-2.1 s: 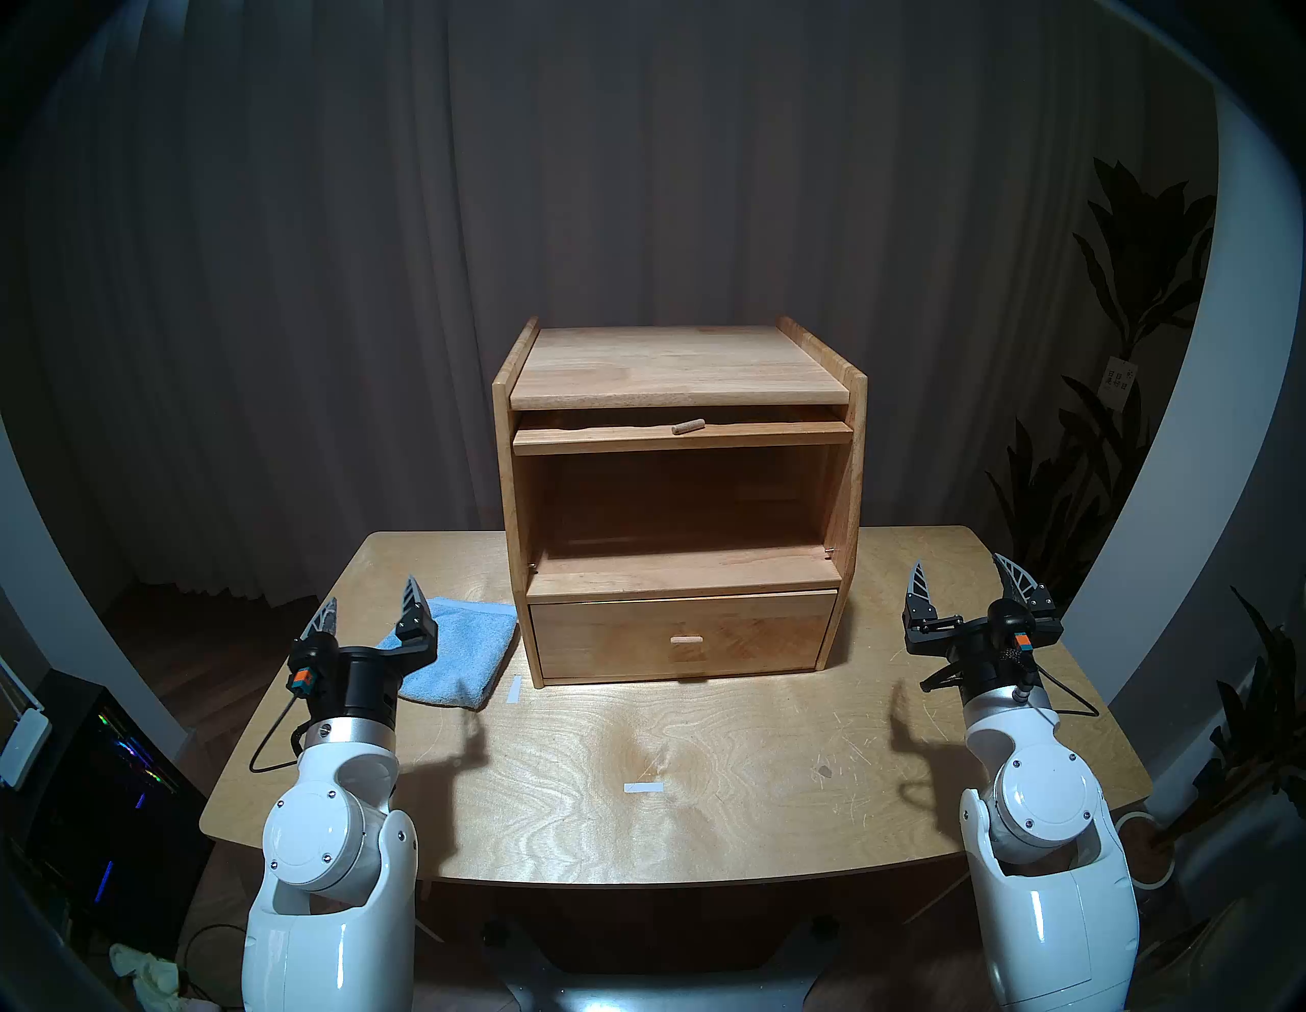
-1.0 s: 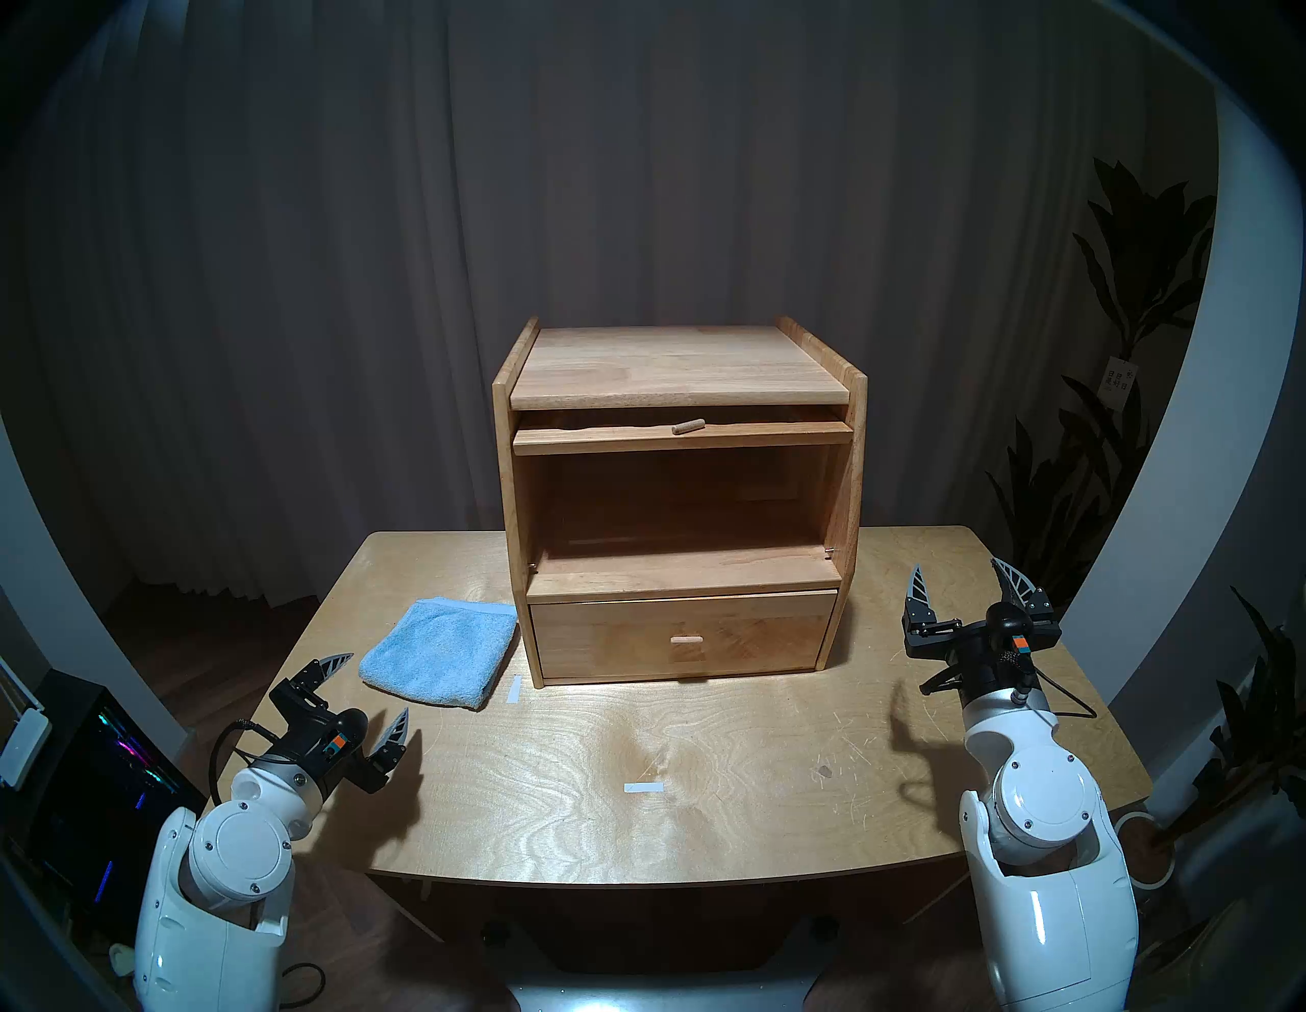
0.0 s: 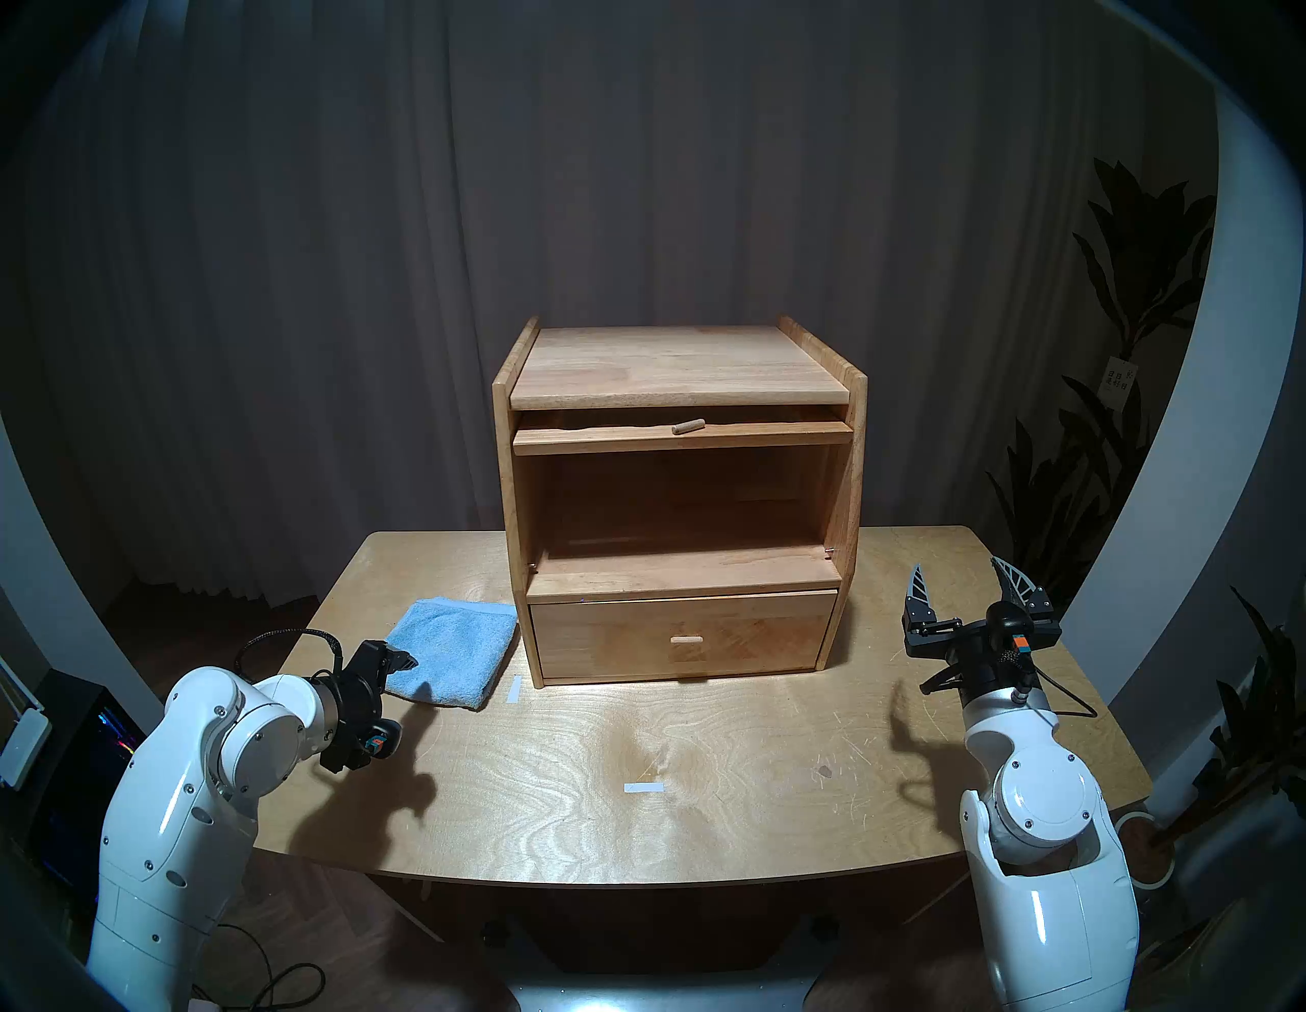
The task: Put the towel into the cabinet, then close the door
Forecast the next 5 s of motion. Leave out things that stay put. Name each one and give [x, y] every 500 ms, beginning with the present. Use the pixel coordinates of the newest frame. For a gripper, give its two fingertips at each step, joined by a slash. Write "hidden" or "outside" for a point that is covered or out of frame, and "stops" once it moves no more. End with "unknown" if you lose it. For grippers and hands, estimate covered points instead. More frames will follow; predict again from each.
light blue towel: [443, 651] [444, 650] [451, 649] [449, 646] [454, 616] [464, 575] [539, 533] [622, 524] [667, 547] [668, 532] [669, 517]
robot's left gripper: [414, 667]/[393, 724] [425, 655]/[416, 715] [426, 654]/[417, 694] [426, 658]/[426, 659] [424, 595]/[425, 597] [442, 542]/[444, 543] [489, 489]/[491, 490] [561, 480]/[563, 480] [625, 511]/[627, 512] [650, 509]/[652, 509] [642, 482]/[644, 482]

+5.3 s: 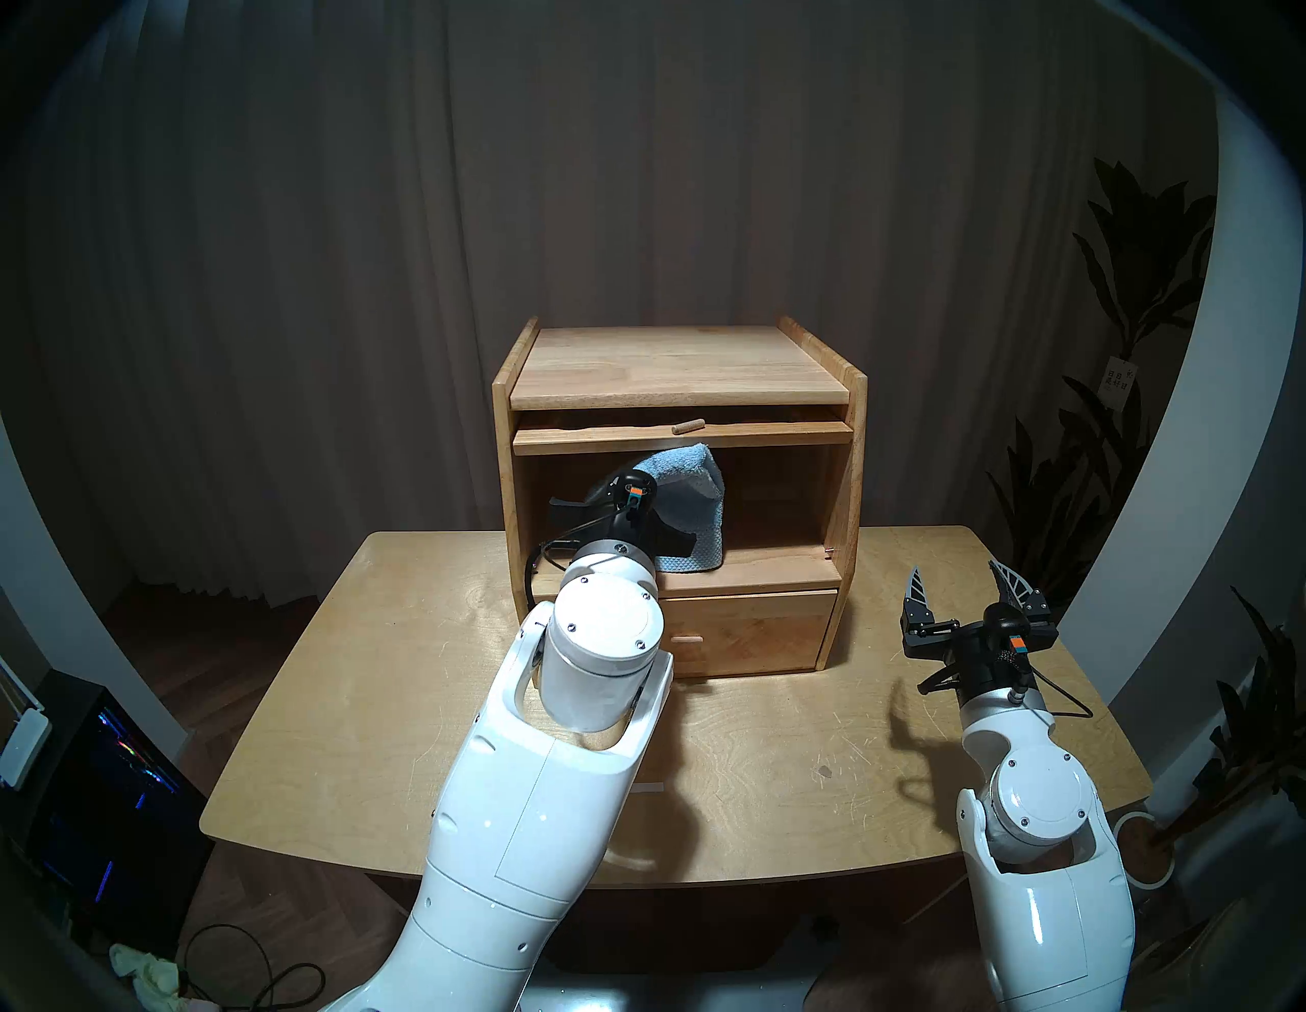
light blue towel: [669, 508] [669, 511] [669, 513] [645, 524] [637, 512] [663, 512] [663, 509] [668, 505] [671, 500] [655, 492] [655, 492]
robot's left gripper: [632, 477]/[634, 478] [618, 488]/[620, 488] [644, 481]/[646, 481] [613, 534]/[615, 534] [618, 487]/[620, 487] [646, 491]/[648, 491] [655, 504]/[657, 504] [640, 487]/[641, 487] [654, 497]/[655, 497] [631, 472]/[633, 472] [635, 471]/[643, 472]

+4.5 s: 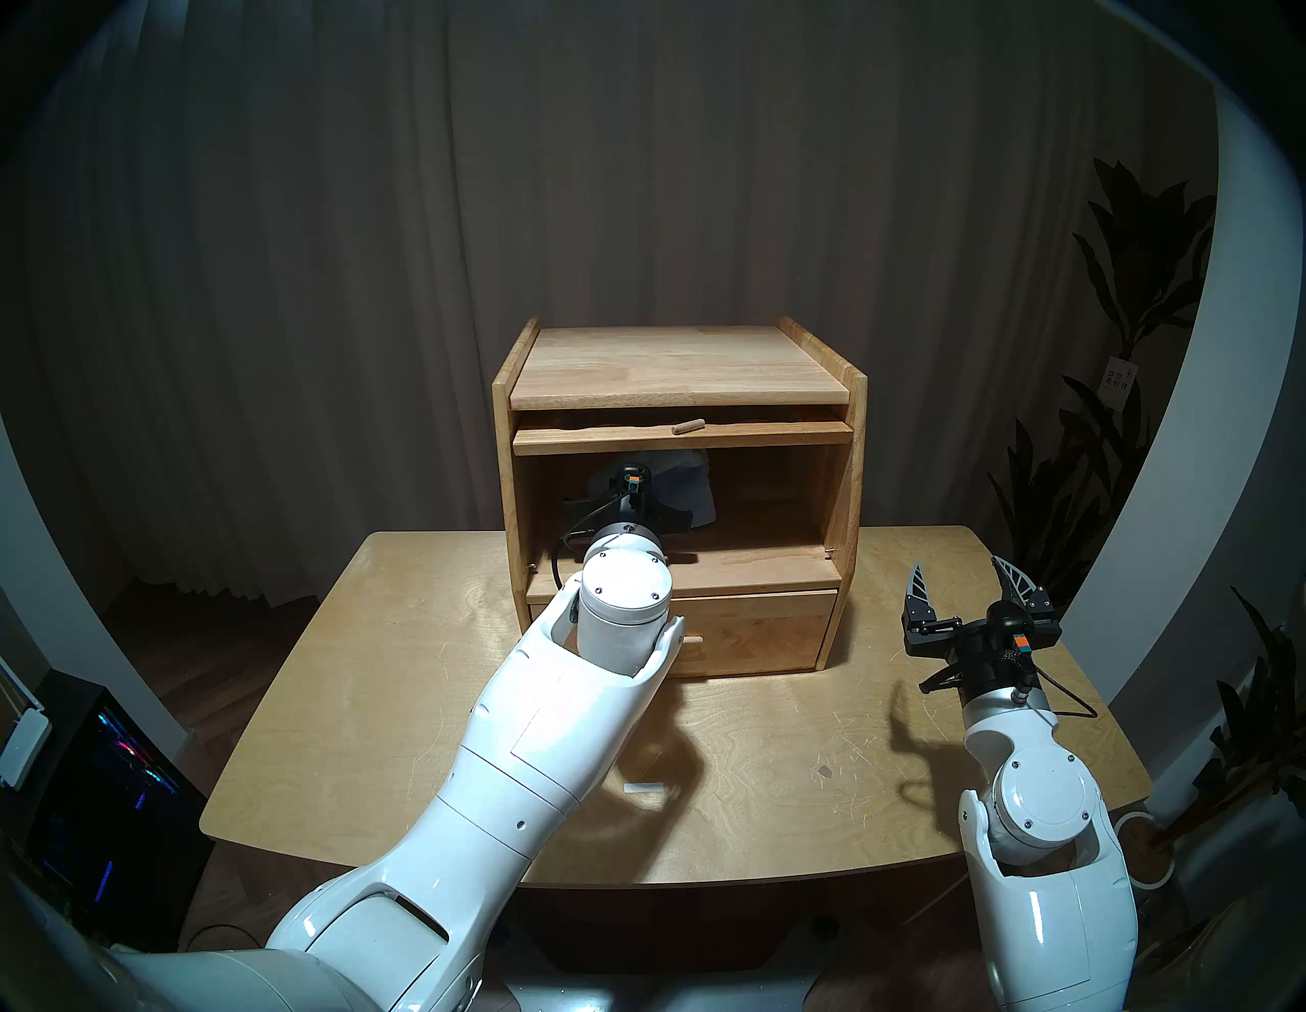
robot's left gripper: [631, 472]/[633, 472] [635, 471]/[643, 472] [619, 480]/[679, 488] [632, 499]/[697, 505] [642, 466]/[644, 466] [609, 458]/[611, 458] [448, 400]/[450, 399] [324, 524]/[330, 524] [292, 547]/[365, 549] [282, 547]/[348, 542] [279, 540]/[341, 533]
robot's right gripper: [991, 559]/[918, 563] [991, 559]/[918, 563] [991, 559]/[918, 563] [990, 559]/[918, 564] [989, 562]/[917, 567] [988, 564]/[917, 569] [988, 565]/[916, 569] [988, 554]/[916, 561] [947, 461]/[874, 499] [862, 441]/[808, 500] [813, 433]/[781, 497]

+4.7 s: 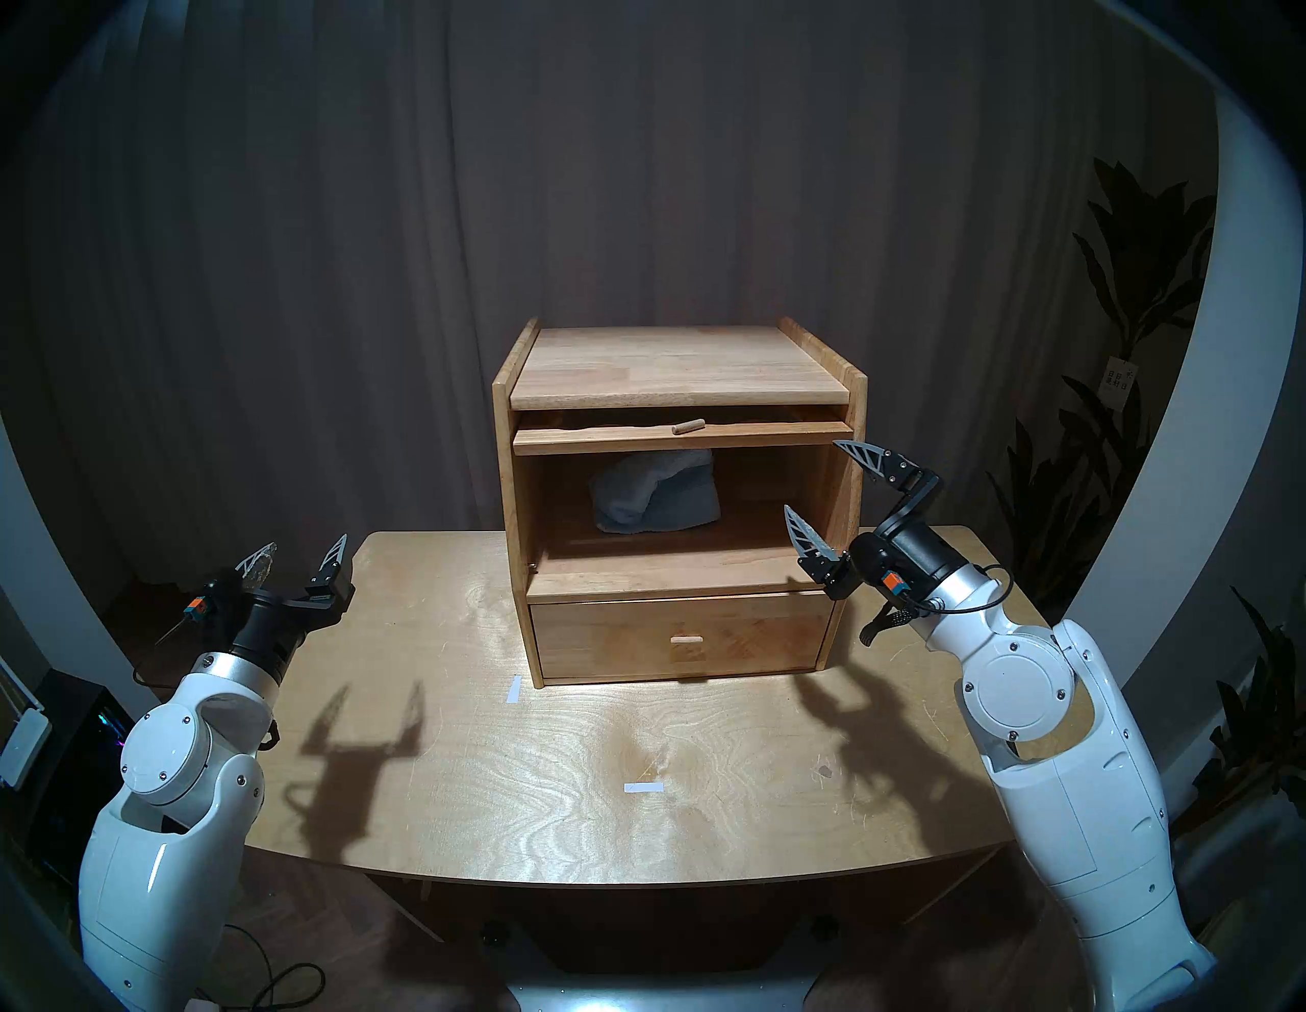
robot's right gripper: [834, 444]/[788, 505] [807, 422]/[785, 486] [857, 376]/[821, 440] [870, 428]/[828, 489] [897, 435]/[851, 494] [841, 446]/[806, 501] [830, 403]/[797, 458] [799, 410]/[772, 463] [796, 406]/[770, 457] [787, 405]/[780, 420] [793, 426]/[787, 438]

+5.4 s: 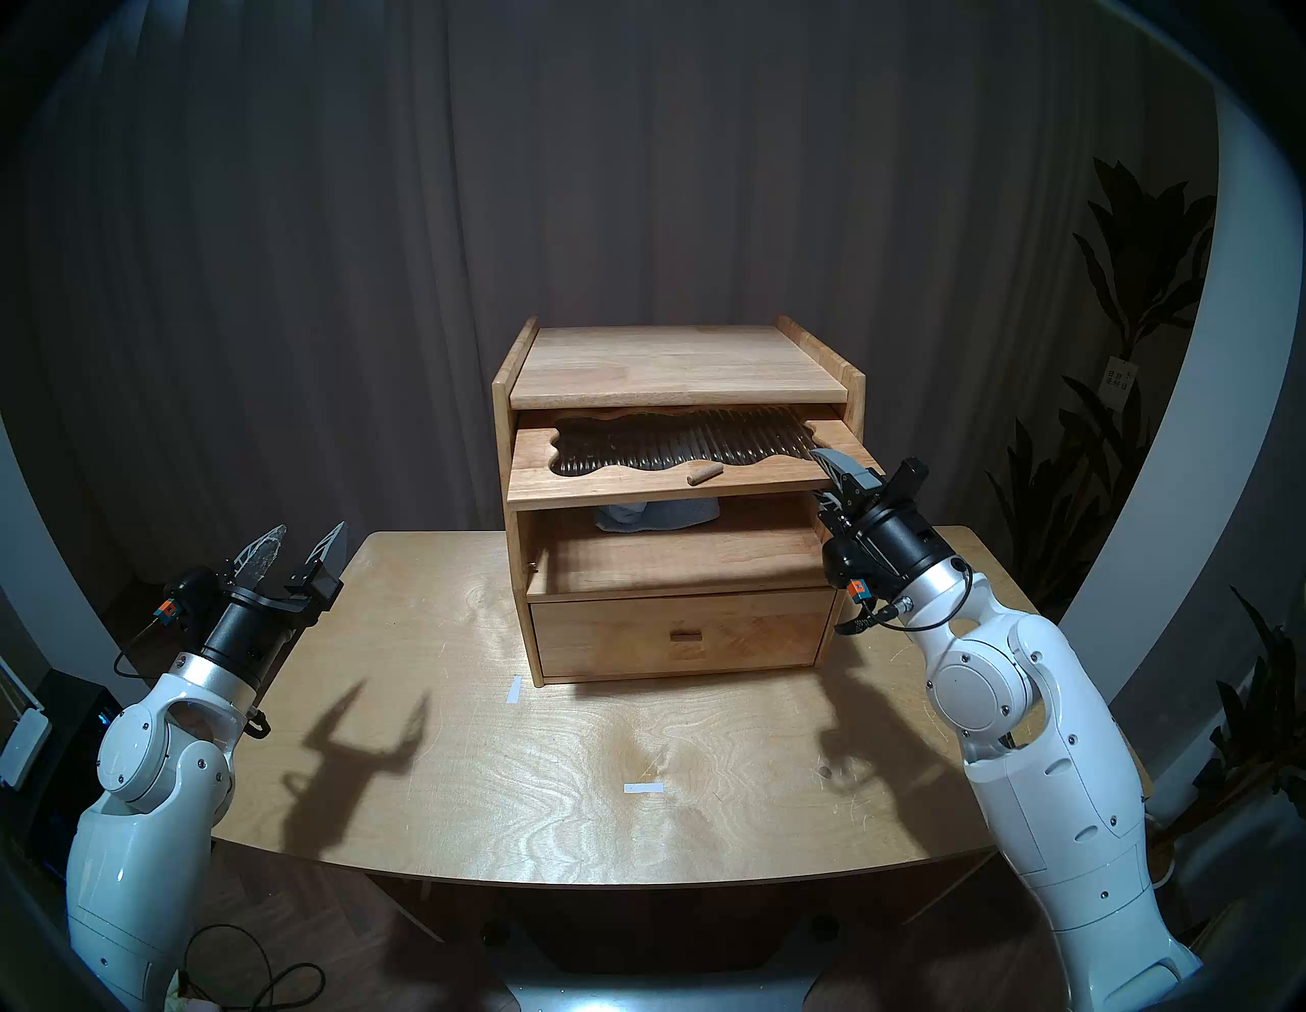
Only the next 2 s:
wooden cabinet door with wavy glass window: [688, 447] [693, 471] [692, 485] [688, 489] [683, 492]
robot's right gripper: [812, 447]/[806, 458] [820, 487]/[814, 497] [836, 520]/[830, 529] [912, 549]/[864, 608] [996, 567]/[925, 596]

